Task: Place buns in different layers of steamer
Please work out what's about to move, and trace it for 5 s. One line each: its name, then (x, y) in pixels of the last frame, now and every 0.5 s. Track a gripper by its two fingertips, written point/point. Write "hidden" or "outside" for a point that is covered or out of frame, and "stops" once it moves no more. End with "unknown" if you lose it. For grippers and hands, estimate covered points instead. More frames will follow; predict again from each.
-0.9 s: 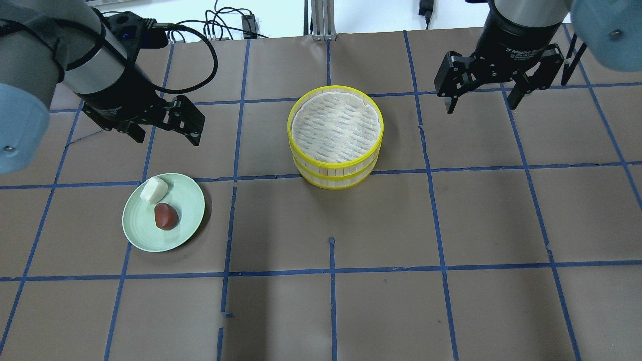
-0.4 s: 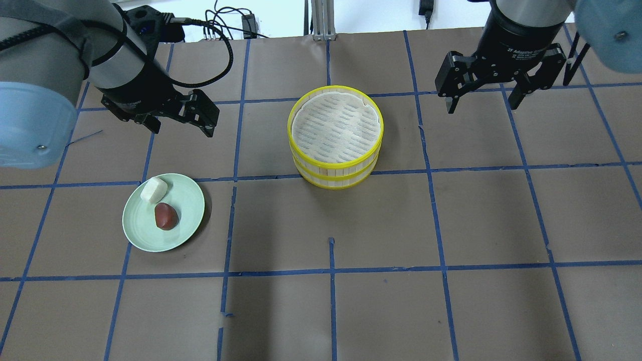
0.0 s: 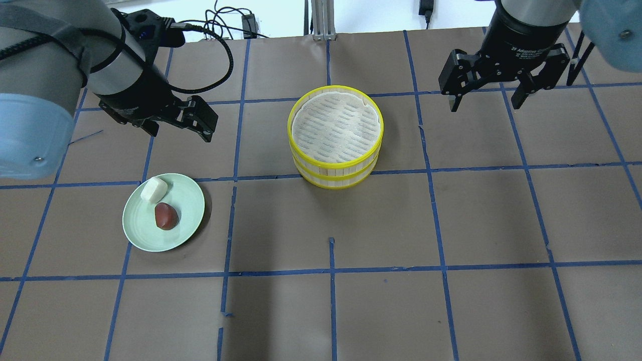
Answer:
white bun: (154, 190) (154, 190) (154, 190) (154, 190) (155, 189) (163, 183) (188, 164) (279, 130) (310, 137) (331, 145) hidden
yellow-rimmed steamer layer with cloth liner: (335, 131) (335, 131) (335, 131) (335, 131) (338, 132) (352, 135) (408, 120) (513, 120) (517, 123) (494, 122) (420, 117)
robot's left gripper: (161, 132)/(210, 137) (145, 173)/(189, 175) (123, 193)/(163, 193) (138, 190)/(174, 191) (149, 193)/(172, 194) (161, 185)/(163, 185) (204, 155)/(206, 155) (279, 128)/(280, 128) (313, 130)/(323, 127) (282, 124)/(316, 116) (182, 145)/(219, 148)
robot's right gripper: (454, 107)/(511, 105) (432, 90)/(482, 88) (374, 101)/(413, 101) (366, 116)/(401, 117) (378, 124)/(388, 125) (400, 131)/(403, 131) (493, 108)/(497, 107) (568, 109)/(573, 108) (574, 112)/(579, 112) (561, 111)/(566, 111) (461, 111)/(465, 111)

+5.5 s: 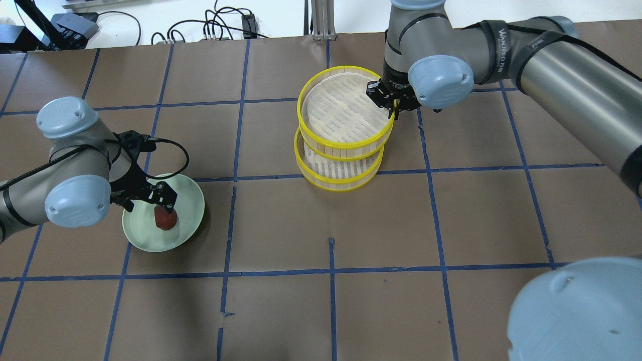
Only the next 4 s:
reddish-brown bun: (166, 216) (164, 209) (162, 203) (187, 183) (253, 143) (309, 130) (329, 129) (325, 145) (322, 153)
yellow-rimmed steamer layer with cloth liner: (345, 112) (342, 121) (340, 129) (338, 135) stops
robot's left gripper: (136, 207)/(172, 208) (144, 220)/(178, 219) (157, 217)/(172, 218) (167, 176)/(170, 176) (244, 136)/(247, 135) (312, 129)/(315, 128) (304, 132)/(330, 124) (258, 118)/(298, 121) (157, 118)/(204, 126)
robot's right gripper: (394, 114)/(397, 115) (384, 126)/(387, 127) (384, 135)/(387, 136) (382, 137)/(389, 138) (401, 110)/(436, 113) (446, 80)/(496, 84) (440, 80)/(492, 83) (440, 84)/(492, 87) (445, 87)/(498, 89)

